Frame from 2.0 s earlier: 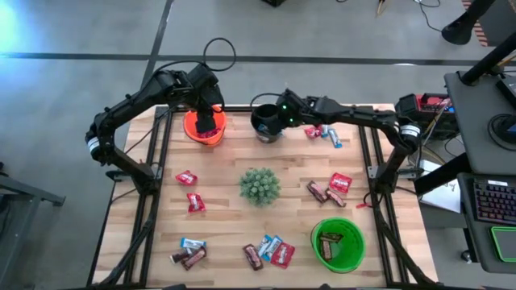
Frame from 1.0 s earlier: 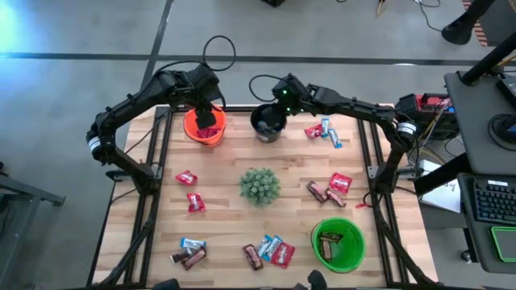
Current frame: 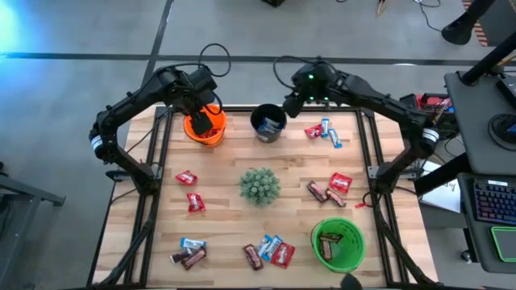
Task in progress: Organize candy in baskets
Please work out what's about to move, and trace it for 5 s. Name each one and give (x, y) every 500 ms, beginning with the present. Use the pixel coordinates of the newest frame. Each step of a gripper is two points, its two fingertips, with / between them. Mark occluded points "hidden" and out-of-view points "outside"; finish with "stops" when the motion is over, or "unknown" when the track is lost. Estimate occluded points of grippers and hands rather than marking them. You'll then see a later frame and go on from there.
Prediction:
robot's left gripper: (197, 111)/(202, 120) (210, 132)/(212, 142) (224, 165)/(220, 177) (238, 188)/(232, 199) (249, 200)/(242, 210) (253, 216)/(246, 226) (254, 231)/(246, 241) (256, 239)/(248, 248) (258, 249)/(250, 258) stops
robot's right gripper: (285, 97)/(291, 90) (291, 97)/(297, 92) (296, 104)/(303, 100) (294, 119)/(300, 114) (302, 120)/(308, 116) (309, 124)/(315, 120) (309, 124)/(315, 120) (309, 125)/(315, 121) (309, 127)/(315, 123) stops

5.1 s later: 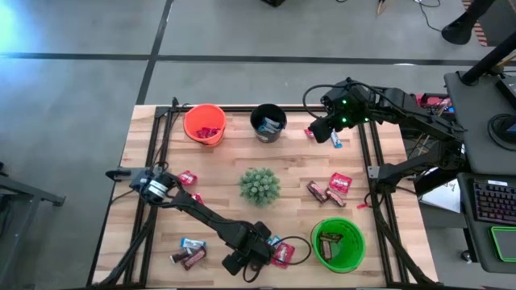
robot's left gripper: (254, 250)/(247, 258) (249, 251)/(248, 252) (241, 248)/(241, 248) (256, 221)/(256, 221) (259, 195)/(259, 195) (258, 168)/(258, 168) (255, 148)/(255, 148) (260, 142)/(260, 142) stops
robot's right gripper: (309, 129)/(315, 125) (309, 129)/(315, 125) (309, 134)/(314, 129) (316, 139)/(321, 132) (315, 141)/(318, 134) (312, 143)/(315, 136) (295, 137)/(297, 129) (282, 149)/(282, 140) (272, 148)/(272, 139) (266, 145)/(267, 136) (264, 140)/(264, 139)

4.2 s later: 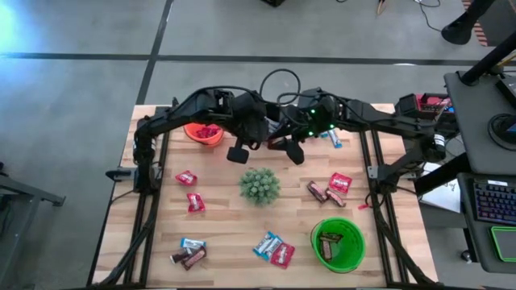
brown wrapped candy bar: (271, 144) hidden hidden hidden hidden (285, 150) (310, 182) (330, 213) (331, 237) (331, 242) (333, 249)
robot's left gripper: (259, 140)/(259, 140) (260, 139)/(260, 139) (260, 136)/(260, 138) (262, 132)/(261, 137) (267, 127)/(266, 132) (260, 125)/(259, 134) (260, 125)/(259, 134) (259, 126)/(258, 135) stops
robot's right gripper: (268, 148)/(268, 139) (263, 143)/(265, 135) (264, 141)/(264, 141) (275, 138)/(276, 138) (279, 139)/(279, 139) (288, 152)/(288, 152) (311, 184)/(311, 184) (335, 215)/(335, 215) (340, 238)/(340, 237) (347, 249)/(347, 248) (345, 252)/(348, 243)

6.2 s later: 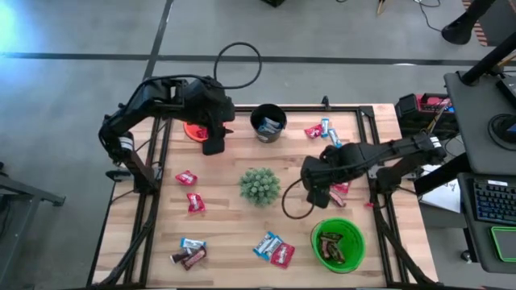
brown wrapped candy bar: hidden (317, 192) (317, 192) (317, 192) (317, 192) (317, 192) (319, 193) (316, 192) (319, 202) (338, 230) (346, 243)
robot's left gripper: (231, 121)/(232, 131) (229, 117)/(232, 127) (229, 116)/(232, 125) (229, 114)/(231, 124) (229, 114)/(231, 124) (229, 114)/(231, 124) (229, 114)/(231, 124) (229, 114)/(231, 124) (229, 114)/(231, 124) (230, 114)/(230, 124) (228, 109)/(229, 119)
robot's right gripper: (315, 185)/(318, 175) (316, 174)/(318, 164) (317, 157)/(320, 147) (316, 178)/(320, 170) (315, 185)/(320, 178) (315, 190)/(320, 183) (314, 193)/(319, 188) (312, 194)/(313, 193) (308, 192)/(309, 191) (329, 228)/(329, 228) (337, 243)/(338, 241)

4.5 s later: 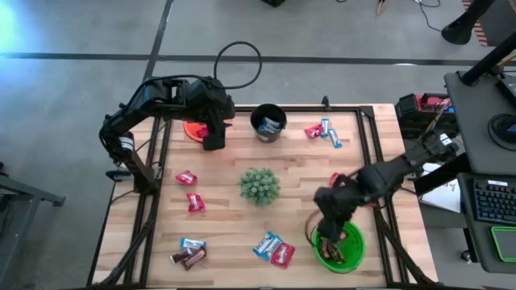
brown wrapped candy bar: (338, 230) (346, 243) hidden hidden (333, 241) stops
robot's left gripper: (230, 114)/(230, 124) (228, 109)/(229, 119) (228, 111)/(231, 121) (231, 146)/(233, 157) (204, 168)/(209, 177) (196, 202)/(201, 213) (194, 228)/(199, 238) (189, 245)/(193, 256) (192, 250)/(196, 261) stops
robot's right gripper: (329, 228)/(329, 228) (337, 243)/(338, 241) (336, 246)/(337, 237) (337, 246)/(338, 237) (339, 246)/(340, 236) (342, 233)/(344, 223) (340, 231)/(342, 221) (338, 230)/(340, 220) stops

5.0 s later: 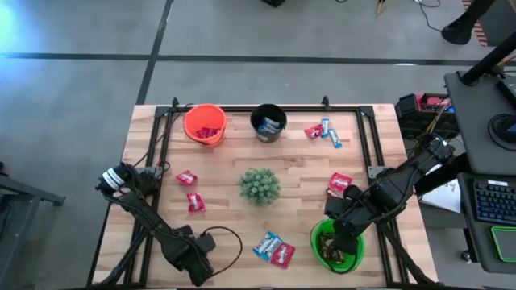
brown wrapped candy bar: hidden hidden hidden (239, 213) (242, 203) (249, 195) (258, 192) (265, 190) (268, 189) (274, 190) (288, 192)
robot's left gripper: (193, 252)/(197, 261) (197, 265)/(197, 265) (202, 253)/(202, 254) (230, 225)/(230, 225) (242, 201)/(242, 201) (249, 190)/(249, 190) (262, 190)/(262, 190) (268, 186)/(268, 186) (268, 184)/(268, 184) (267, 181)/(269, 187) (253, 173)/(256, 184)
robot's right gripper: (336, 232)/(338, 222) (336, 232)/(338, 222) (321, 246)/(320, 235) (308, 239)/(306, 227) (289, 230)/(287, 217) (272, 206)/(271, 194) (264, 200)/(263, 188) (260, 195)/(260, 183) (260, 189)/(260, 188) (262, 191)/(262, 189) (287, 200)/(288, 199)

